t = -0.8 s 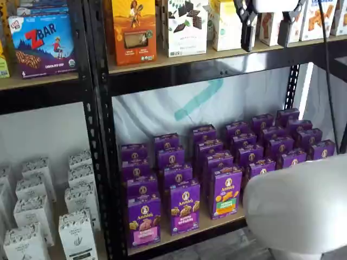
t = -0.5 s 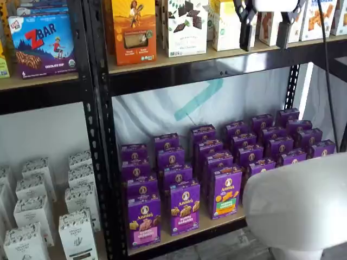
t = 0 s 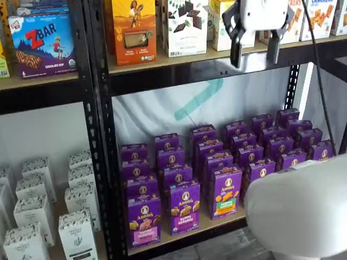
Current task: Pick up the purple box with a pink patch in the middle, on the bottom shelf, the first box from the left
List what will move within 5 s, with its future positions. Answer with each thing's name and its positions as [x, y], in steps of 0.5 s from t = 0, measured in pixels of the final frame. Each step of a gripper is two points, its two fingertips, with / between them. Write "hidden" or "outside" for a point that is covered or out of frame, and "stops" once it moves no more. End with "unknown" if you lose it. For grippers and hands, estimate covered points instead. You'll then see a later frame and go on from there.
white gripper with black fingers: [236, 67]/[273, 63] [223, 101]/[256, 97] [212, 130]/[244, 126] [202, 158]/[232, 152] [191, 186]/[221, 179] [185, 203]/[214, 195] [178, 210]/[206, 203] [170, 210]/[197, 202] [162, 212]/[188, 205] [160, 213]/[185, 206] [159, 213]/[183, 206]

